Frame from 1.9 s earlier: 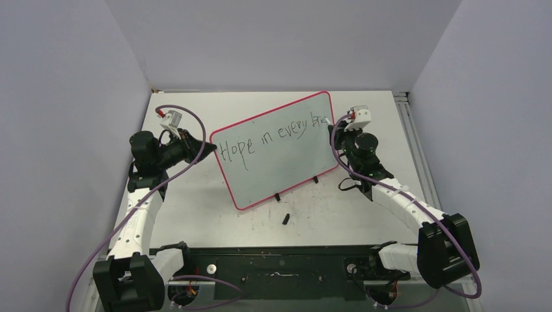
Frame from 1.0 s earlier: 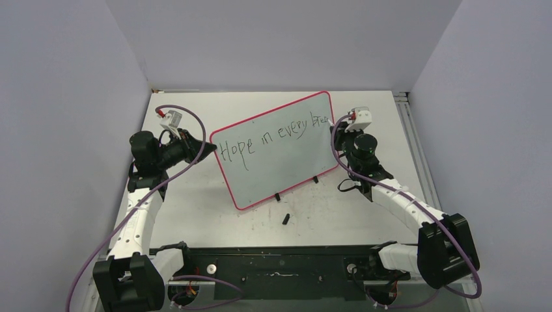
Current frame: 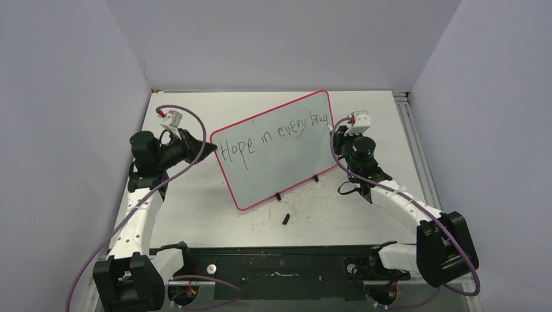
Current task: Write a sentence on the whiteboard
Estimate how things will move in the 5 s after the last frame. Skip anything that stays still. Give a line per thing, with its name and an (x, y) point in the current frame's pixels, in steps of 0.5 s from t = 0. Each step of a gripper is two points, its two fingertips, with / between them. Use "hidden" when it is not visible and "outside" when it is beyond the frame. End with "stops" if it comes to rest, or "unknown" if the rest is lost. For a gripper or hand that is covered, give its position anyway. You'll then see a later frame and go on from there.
white marker pen: (334, 133) (336, 126) (332, 125) (331, 123) (333, 122) (334, 120) (332, 118) (332, 121) (333, 122) (334, 114) (333, 120)
robot's right gripper: (332, 132)/(336, 132) (335, 126)/(339, 125) (331, 124)/(335, 123) (330, 122)/(334, 122) (332, 121)/(336, 121) (332, 118)/(336, 117) (330, 115)/(334, 115) (330, 122)/(334, 121) (333, 122)/(337, 122) (331, 112)/(335, 112) (331, 113)/(335, 113)

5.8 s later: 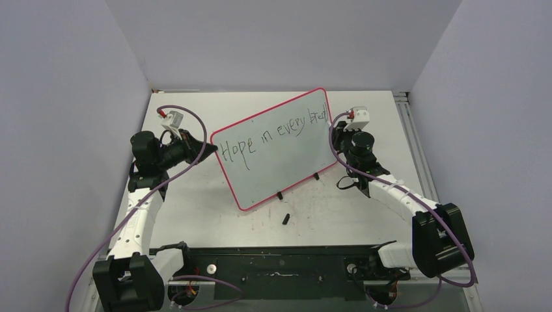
white marker pen: (333, 128) (333, 124) (333, 121) (333, 121) (334, 123) (334, 126) (334, 129) (335, 130) (343, 126) (343, 135) (336, 158)
robot's left gripper: (215, 146)/(216, 146) (215, 146)/(216, 146) (215, 146)/(216, 146) (216, 146)/(216, 146) (216, 146)/(216, 146) (216, 146)/(216, 146) (216, 146)/(216, 146) (216, 146)/(216, 146) (214, 146)/(217, 147) (205, 147)/(219, 150) (206, 153)/(226, 159)
robot's right gripper: (331, 128)/(335, 128) (331, 122)/(335, 121) (331, 120)/(335, 120) (333, 120)/(337, 120) (332, 124)/(336, 124) (336, 128)/(340, 128) (335, 129)/(339, 129) (334, 130)/(338, 130) (345, 120)/(350, 120) (341, 133)/(345, 133) (333, 158)/(337, 158)

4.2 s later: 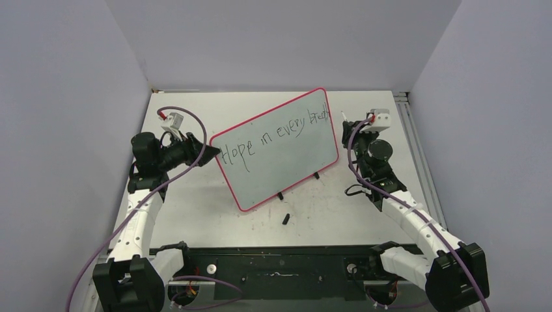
white marker pen: (347, 123) (340, 142) (333, 168) (333, 177) (335, 181) (336, 181) (336, 181) (329, 178) (319, 179) (306, 189) (297, 202)
black marker cap: (285, 219) (285, 219) (285, 219) (285, 219) hidden hidden hidden hidden hidden (268, 209) (269, 212)
robot's left gripper: (211, 147)/(219, 149) (197, 147)/(215, 149) (217, 157)/(236, 164) (270, 195)/(287, 205) (282, 214)/(293, 220) (284, 220)/(291, 223) (287, 220)/(290, 222) (285, 214)/(287, 216) (268, 196)/(270, 198) (266, 210)/(267, 213) (267, 212)/(268, 215)
robot's right gripper: (346, 122)/(350, 122) (339, 141)/(343, 142) (331, 167)/(335, 168) (331, 176)/(335, 176) (334, 180)/(338, 180) (334, 180)/(338, 180) (334, 180)/(338, 179) (327, 178)/(331, 177) (316, 177)/(319, 176) (306, 187)/(308, 186) (297, 201)/(298, 199)

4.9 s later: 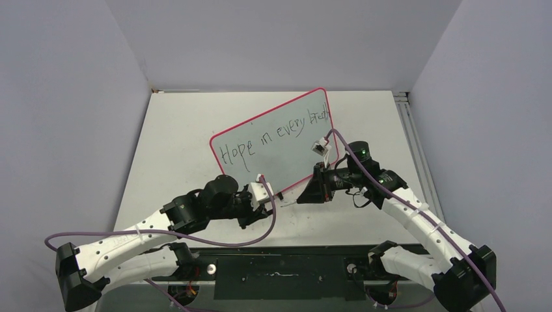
white marker pen: (298, 202) (295, 203) (294, 203) (292, 204) (290, 206) (287, 208) (284, 210) (279, 212) (283, 204) (289, 189) (292, 177)
black marker cap: (269, 212) (269, 213) (269, 213) (269, 213) (269, 214) (267, 215) (269, 216) (265, 217) (267, 208) (271, 191) (276, 177)
robot's left gripper: (267, 212)/(268, 214) (267, 212)/(268, 215) (267, 212)/(268, 215) (267, 213)/(268, 215) (267, 213)/(268, 216) (264, 215)/(265, 218) (265, 215)/(266, 218) (261, 217)/(262, 220) (263, 197)/(268, 210) (255, 173)/(270, 188) (263, 170)/(274, 178)
robot's right gripper: (298, 200)/(299, 199) (296, 202)/(296, 200) (295, 202)/(295, 201) (293, 204)/(294, 202) (291, 206)/(291, 204) (287, 207)/(287, 206) (284, 209)/(284, 208) (275, 213)/(276, 212) (275, 213)/(276, 212) (292, 183)/(292, 182) (294, 177)/(294, 175)

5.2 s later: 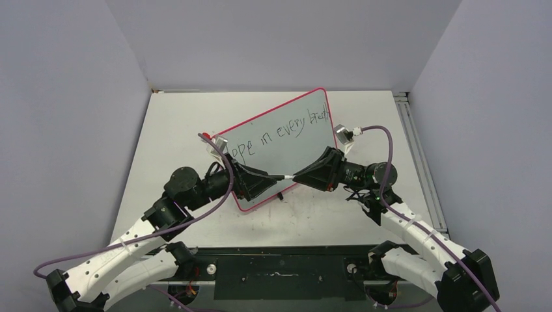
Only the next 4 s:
white marker pen: (292, 177) (290, 181) (289, 181) (288, 180) (287, 179) (284, 177) (285, 178) (300, 194) (314, 208)
black marker cap: (276, 178) (273, 183) (273, 183) (272, 182) (271, 181) (268, 178) (269, 178) (287, 195) (304, 209)
robot's left gripper: (268, 173)/(275, 178) (271, 171)/(275, 175) (274, 177)/(276, 179) (275, 178)/(276, 179) (275, 177)/(276, 178) (280, 175)/(280, 177) (262, 167)/(275, 176) (203, 135)/(227, 140) (171, 147)/(198, 141)
robot's right gripper: (294, 178)/(293, 176) (290, 182)/(290, 180) (290, 182)/(289, 180) (289, 181)/(288, 180) (287, 181)/(286, 179) (287, 181)/(286, 178) (283, 174)/(284, 172) (302, 201)/(305, 200) (310, 208)/(317, 208)

